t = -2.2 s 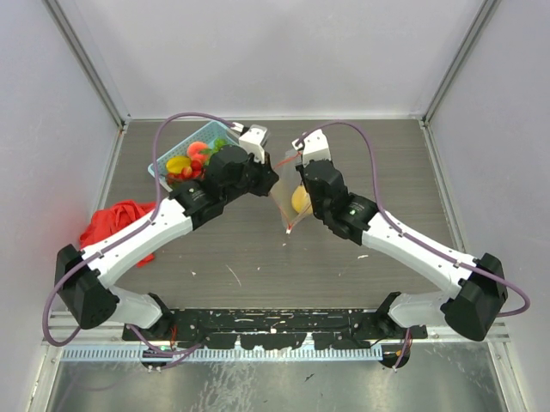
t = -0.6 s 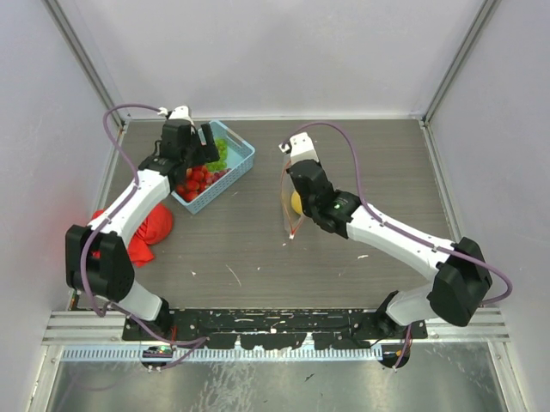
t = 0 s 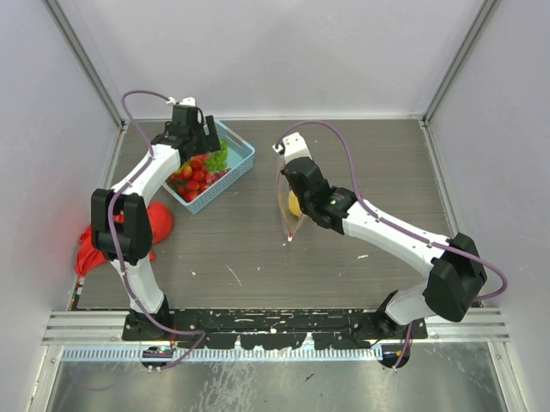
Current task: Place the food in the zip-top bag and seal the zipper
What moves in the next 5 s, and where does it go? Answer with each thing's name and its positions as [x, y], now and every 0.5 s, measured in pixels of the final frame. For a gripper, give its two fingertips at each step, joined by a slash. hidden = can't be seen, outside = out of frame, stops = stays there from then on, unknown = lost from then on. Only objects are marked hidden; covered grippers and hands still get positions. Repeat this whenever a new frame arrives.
clear zip-top bag with orange zipper: [294, 199] [293, 200] [292, 201] [291, 201] [292, 199] [292, 198] [289, 200] [285, 202] [285, 205] [283, 203] [280, 202]
orange-pink peach: [198, 152] [198, 152] [198, 152] [199, 152] [207, 152] [221, 155] [230, 165] [233, 178] [235, 186] [236, 190] [237, 194]
robot's left gripper: [190, 150]/[216, 144] [185, 153]/[212, 147] [187, 155]/[212, 151] [191, 156]/[211, 153] [193, 150]/[213, 143] [213, 159]/[232, 152] [224, 183]/[242, 176] [224, 186]/[242, 179] [224, 188]/[242, 181] [224, 186]/[241, 180] [227, 194]/[244, 190]
robot's right gripper: [303, 171]/[304, 171] [302, 172]/[303, 172] [300, 175]/[300, 175] [299, 175]/[300, 175] [298, 172]/[299, 172] [299, 171]/[299, 171] [289, 178]/[293, 177] [285, 187]/[292, 184] [288, 189]/[296, 185] [291, 189]/[292, 189] [276, 186]/[280, 184]

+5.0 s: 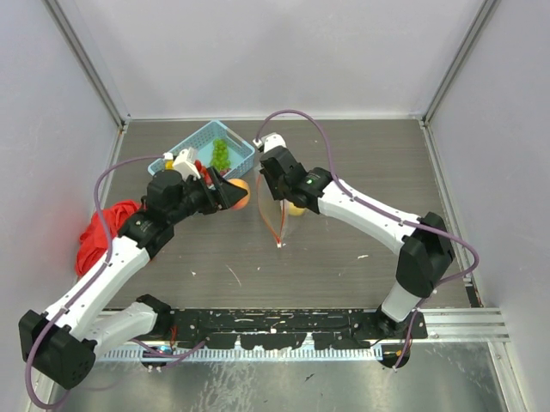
clear zip-top bag with orange zipper: [280, 202] [277, 208] [280, 209] [278, 201] [276, 194] [275, 196] [269, 191] [265, 186] [264, 185] [263, 182] [263, 181]
orange-pink peach: [237, 194] [239, 196] [242, 199] [242, 202] [243, 205] [249, 208] [254, 209] [258, 212] [252, 212] [254, 209] [255, 200]
round yellow lemon: [296, 204] hidden hidden hidden hidden hidden hidden [267, 185] [275, 181] stops
robot's left gripper: [227, 195]/[244, 191] [230, 198]/[247, 193] [233, 202]/[250, 197] [230, 204]/[247, 199] [233, 207]/[250, 202] [239, 211]/[256, 207] [248, 210]/[263, 208] [247, 210]/[262, 209] [242, 214]/[259, 211] [242, 213]/[260, 211] [250, 198]/[267, 197]
robot's right gripper: [275, 187]/[280, 185] [273, 202]/[282, 197] [280, 204]/[281, 203] [272, 193]/[273, 193] [270, 192]/[275, 190] [272, 193]/[274, 192] [268, 184]/[268, 184] [267, 185]/[270, 184] [273, 199]/[277, 197] [273, 194]/[274, 194] [273, 188]/[273, 188]

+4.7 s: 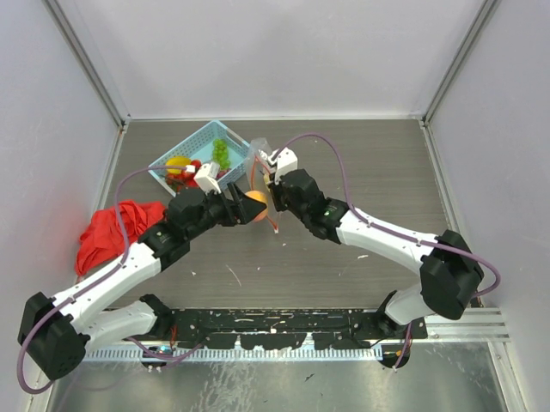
clear zip-top bag with orange zipper: [262, 180] [264, 183] [267, 187] [270, 191] [272, 191] [274, 192] [277, 193] [278, 194] stops
orange-pink peach: [255, 205] [253, 197] [250, 190] [247, 183] [250, 184] [255, 181] [254, 178] [255, 178] [258, 180] [260, 182] [264, 186]
round yellow lemon: [273, 181] [277, 188] [283, 196] [289, 203] [290, 203] [290, 204] [293, 209] [294, 209] [295, 209] [297, 210] [299, 213]
robot's left gripper: [246, 206]/[263, 204] [251, 193]/[268, 192] [242, 194]/[261, 191] [232, 188]/[254, 184] [237, 188]/[258, 186] [244, 185]/[264, 183] [241, 183]/[264, 180] [239, 185]/[262, 184] [250, 184]/[272, 182] [243, 192]/[269, 190] [243, 192]/[273, 190]

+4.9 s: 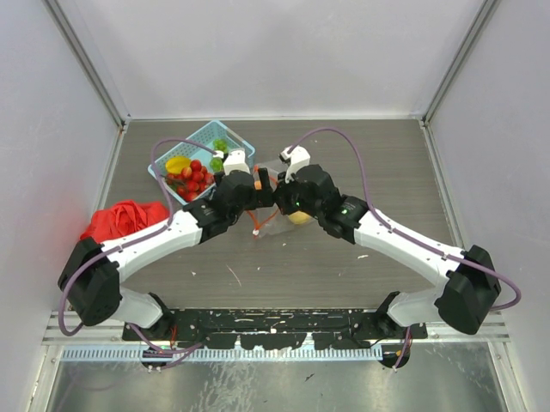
clear zip-top bag with orange zipper: [280, 197] [279, 195] [277, 192] [277, 192] [278, 192] [274, 193] [269, 198] [269, 200] [268, 197] [268, 196] [269, 192]
orange-pink peach: [263, 185] [267, 193] [272, 202] [272, 204] [272, 204] [270, 210] [266, 216] hidden [261, 212] [261, 208] [262, 202]
round yellow lemon: [299, 213] [296, 211] [293, 209] [293, 209] [293, 209] [282, 219] [268, 235] [270, 236] [270, 233] [270, 231] [270, 227]
robot's left gripper: [243, 193]/[273, 190] [238, 190]/[269, 187] [240, 212]/[266, 211] [255, 235]/[278, 239] [265, 237]/[272, 238] [271, 214]/[272, 214] [270, 216]/[271, 217] [260, 218]/[273, 222] [235, 200]/[256, 200] [252, 192]/[263, 192] [258, 185]/[259, 185]
robot's right gripper: [272, 197]/[272, 197] [272, 190]/[272, 190] [275, 187]/[276, 187] [275, 188]/[276, 188] [277, 188]/[277, 187] [284, 175]/[285, 174] [280, 185]/[281, 185] [283, 188]/[283, 188] [281, 183]/[282, 183] [281, 184]/[281, 184] [284, 176]/[285, 176]

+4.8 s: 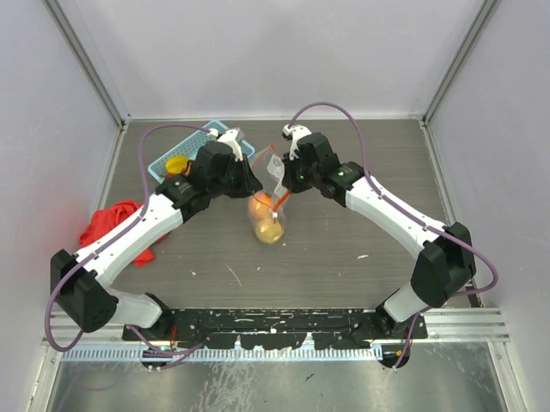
clear zip-top bag with orange zipper: [268, 195] [270, 187] [278, 180] [281, 189] [285, 193] [287, 186] [298, 186] [315, 190] [320, 194] stops
orange-pink peach: [260, 205] [265, 196] [275, 186] [277, 194] [281, 195] [285, 185] [296, 180] [311, 179] [317, 179] stops
round yellow lemon: [269, 230] [273, 221] [284, 211] [282, 221] [284, 222] [290, 210] [301, 204] [318, 202] [324, 203] stops
robot's left gripper: [260, 186]/[261, 186] [251, 183]/[252, 183] [259, 182]/[260, 182] [271, 190]/[271, 191] [274, 191]/[275, 191] [271, 188]/[272, 189] [272, 184]/[273, 184] [268, 182]/[281, 185] [248, 168]/[266, 168] [213, 169]/[234, 162] [169, 159]/[193, 149]
robot's right gripper: [285, 183]/[285, 183] [295, 176]/[295, 176] [298, 171]/[298, 171] [297, 180]/[308, 176] [288, 169]/[301, 163] [307, 151]/[308, 151] [309, 156]/[311, 156] [319, 152]/[319, 152] [325, 161]/[325, 161] [329, 165]/[329, 165] [329, 168]/[329, 167]

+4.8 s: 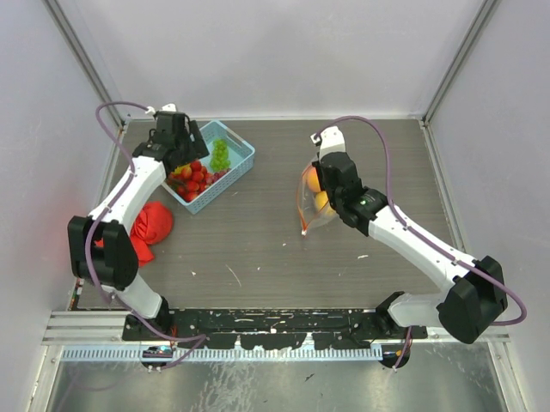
clear zip-top bag with orange zipper: [319, 197] [318, 198] [317, 198] [312, 197] stops
yellow starfruit: [178, 164] [177, 165] [177, 167] [182, 163] [186, 161] [187, 163] [186, 164] [184, 165] [186, 166] [187, 165] [189, 159]
red berry cluster: [188, 180] [188, 180] [188, 181] [185, 184] [184, 186] stops
robot's left gripper: [180, 160]/[203, 151] [157, 162]/[180, 152] [167, 174]/[188, 164] [172, 178]/[191, 169] [178, 178]/[192, 170] [169, 175]/[190, 165] [173, 164]/[196, 162] [177, 160]/[199, 167] [179, 165]/[198, 172] [183, 165]/[202, 171] [186, 166]/[203, 169]
robot's right gripper: [329, 167]/[329, 167] [327, 168]/[327, 168] [324, 170]/[325, 170] [322, 173]/[322, 173] [320, 174]/[320, 174] stops

